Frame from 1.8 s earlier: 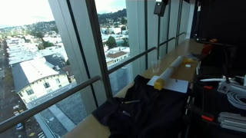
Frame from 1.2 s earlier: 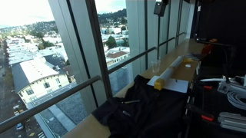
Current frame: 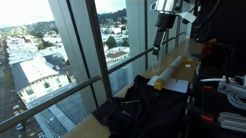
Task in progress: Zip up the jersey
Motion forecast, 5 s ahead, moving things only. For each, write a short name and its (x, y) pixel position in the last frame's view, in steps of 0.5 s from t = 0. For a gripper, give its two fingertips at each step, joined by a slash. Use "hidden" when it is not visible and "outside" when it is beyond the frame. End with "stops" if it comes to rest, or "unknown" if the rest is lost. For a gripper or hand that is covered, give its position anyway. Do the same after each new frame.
gripper: (158, 50)/(155, 55) (158, 67)/(156, 73) (158, 77)/(157, 85) (158, 86)/(158, 94) (158, 90)/(157, 98) (158, 89)/(157, 98) (157, 91)/(156, 97) (157, 94)/(157, 96) (157, 95)/(156, 95) (154, 95)/(154, 95) (153, 97)/(153, 97)

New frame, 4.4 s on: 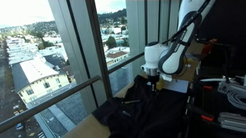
jersey zipper pull: (155, 95) (153, 97) (152, 100) (149, 103) (145, 111) (140, 122) hidden hidden hidden hidden hidden
gripper: (154, 94)/(154, 95) (153, 96)/(153, 97) (151, 98)/(151, 99) (147, 101)/(148, 102) (143, 109)/(144, 110) (137, 117)/(138, 118) (134, 133)/(134, 135) outside outside outside outside

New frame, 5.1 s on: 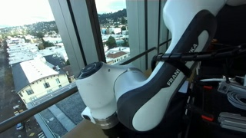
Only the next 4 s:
gripper: outside (132, 134)/(132, 135) (138, 136)/(139, 136) (140, 129)/(140, 130) (138, 121)/(142, 129) (133, 100)/(140, 113) (138, 66)/(140, 75) (150, 40)/(150, 42) (157, 30)/(156, 30)

